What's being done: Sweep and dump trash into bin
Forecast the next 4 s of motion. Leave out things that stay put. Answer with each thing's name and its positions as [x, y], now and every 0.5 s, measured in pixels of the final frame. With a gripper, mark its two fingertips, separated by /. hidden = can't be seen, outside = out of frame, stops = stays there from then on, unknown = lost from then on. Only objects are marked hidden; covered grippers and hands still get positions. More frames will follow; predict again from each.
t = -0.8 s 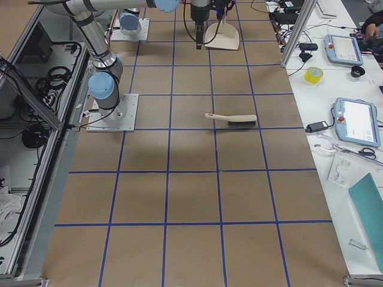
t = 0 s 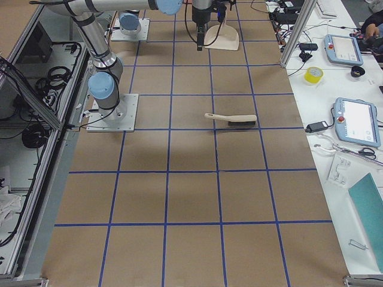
robot's left gripper: [230, 13]/[218, 13] outside outside outside outside outside outside outside outside

